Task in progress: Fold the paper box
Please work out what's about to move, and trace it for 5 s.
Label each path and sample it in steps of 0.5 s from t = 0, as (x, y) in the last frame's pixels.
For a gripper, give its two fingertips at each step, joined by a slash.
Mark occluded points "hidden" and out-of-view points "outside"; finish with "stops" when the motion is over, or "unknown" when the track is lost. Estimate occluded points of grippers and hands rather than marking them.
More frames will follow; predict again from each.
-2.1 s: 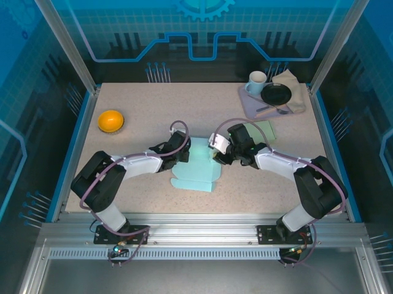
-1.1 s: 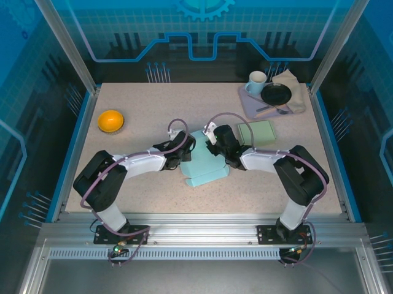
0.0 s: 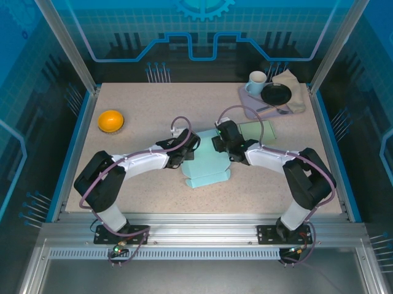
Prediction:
light blue paper box: (204, 159) (198, 162) (200, 162) (206, 157) (198, 161) (198, 165) (173, 162) (168, 147) (181, 152) (187, 153) (187, 153)
robot's left gripper: (182, 150)/(183, 150) (178, 153)/(179, 153) (178, 153)/(179, 153) (184, 149)/(185, 149) (176, 150)/(177, 150) (186, 146)/(187, 146) (180, 140)/(180, 141) (197, 141)/(196, 142) (212, 150)/(202, 156) (225, 149)/(217, 160) (173, 149)/(186, 155)
robot's right gripper: (218, 139)/(229, 136) (211, 146)/(223, 141) (213, 147)/(221, 143) (220, 142)/(225, 141) (215, 145)/(228, 141) (230, 153)/(243, 147) (251, 149)/(266, 145) (257, 156)/(272, 153) (261, 163)/(276, 159) (263, 164)/(280, 161) (241, 157)/(256, 152)

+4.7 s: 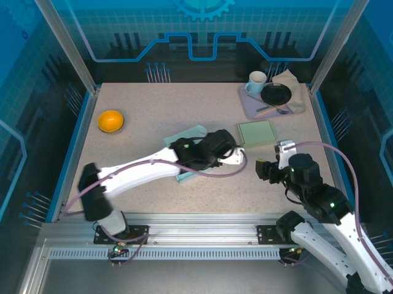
light blue paper box: (187, 153) (187, 153) (187, 153) (189, 154) (192, 155) (193, 156) (194, 157) (195, 157) (197, 157) (198, 156) (198, 151)
robot's left gripper: (219, 140)/(218, 153) (163, 177)/(177, 177) (166, 174)/(178, 169) (172, 169)/(179, 165) (173, 173)/(181, 170) (171, 173)/(179, 170) (172, 173)/(180, 170) (173, 174)/(181, 171) (176, 175)/(184, 172) stops
robot's right gripper: (259, 160)/(276, 156) (228, 158)/(241, 153) (208, 158)/(219, 153) (203, 157)/(211, 154) (204, 162)/(212, 158) (205, 162)/(215, 158) (210, 160)/(216, 158) (213, 167)/(217, 165) (220, 163)/(221, 163) (219, 161)/(221, 161) (219, 158)/(221, 157)

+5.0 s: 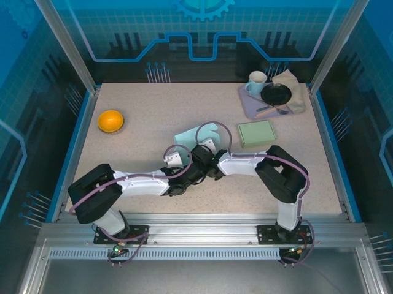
light blue paper box: (198, 151) (198, 152) (194, 155) (193, 157) (193, 158) (193, 159) (193, 159) (192, 158) stops
robot's left gripper: (177, 174)/(185, 171) (178, 174)/(186, 171) (174, 179)/(182, 176) (172, 179)/(181, 177) (174, 178)/(183, 177) (173, 171)/(183, 170) (157, 155)/(171, 154) (169, 158)/(176, 159) (170, 157)/(174, 158) (169, 148)/(171, 147) (176, 146)/(178, 145)
robot's right gripper: (219, 158)/(221, 157) (218, 161)/(221, 160) (213, 166)/(223, 163) (224, 167)/(228, 167) (216, 169)/(219, 169) (221, 162)/(226, 162) (224, 139)/(232, 135) (215, 141)/(222, 135) (206, 142)/(209, 138) (208, 142)/(208, 142) (214, 141)/(214, 141)

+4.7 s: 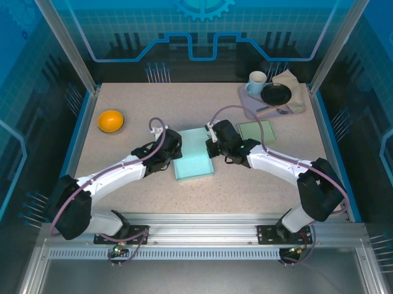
light blue paper box: (193, 154) (194, 158) (196, 161) (197, 165) (196, 167) (195, 168) (193, 168) (191, 168) (192, 168) (196, 168) (198, 169)
robot's left gripper: (172, 147)/(174, 146) (178, 140)/(180, 139) (179, 149)/(181, 148) (178, 160)/(181, 159) (176, 161)/(179, 161) (176, 162)/(179, 162) (172, 164)/(175, 164) (171, 164)/(174, 163) (166, 171)/(176, 170) (156, 181)/(168, 179) (162, 169)/(178, 161)
robot's right gripper: (210, 142)/(210, 142) (215, 140)/(215, 140) (216, 147)/(216, 147) (216, 160)/(216, 160) (213, 161)/(214, 161) (212, 162)/(212, 162) (208, 163)/(209, 163) (207, 165)/(208, 165) (210, 170)/(211, 170) (216, 170)/(217, 170) (218, 170)/(219, 170)

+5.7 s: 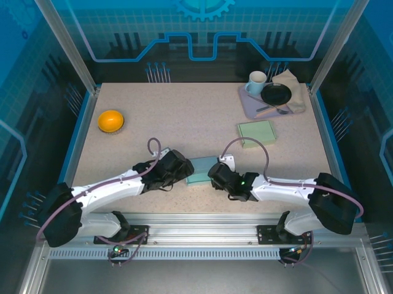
light blue paper box: (202, 171) (203, 170) (204, 170) (204, 166) (204, 163) stops
robot's left gripper: (172, 176)/(188, 168) (172, 179)/(189, 171) (172, 178)/(189, 171) (176, 168)/(193, 161) (178, 169)/(197, 159) (183, 173)/(199, 162) (184, 172)/(198, 162) (185, 172)/(198, 162) stops
robot's right gripper: (216, 175)/(225, 174) (227, 182)/(240, 179) (214, 161)/(227, 158) (212, 162)/(224, 160) (213, 163)/(225, 161) (213, 163)/(225, 161) (213, 163)/(224, 161) (214, 164)/(226, 163) (215, 165)/(227, 163) (224, 169)/(236, 168) (218, 174)/(228, 175)

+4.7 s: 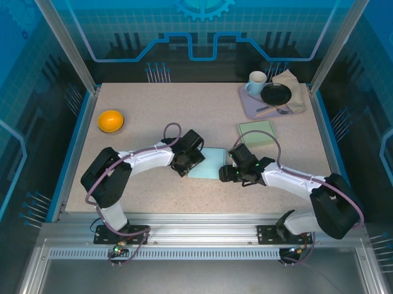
robot's right gripper: (223, 175)/(235, 174) (217, 175)/(228, 175) (222, 171)/(233, 171) (217, 172)/(228, 173) (214, 173)/(225, 174) (215, 175)/(224, 175) (217, 175)/(224, 175) (217, 175)/(224, 174) (219, 174)/(226, 173) (221, 172)/(228, 170) (220, 170)/(230, 167)

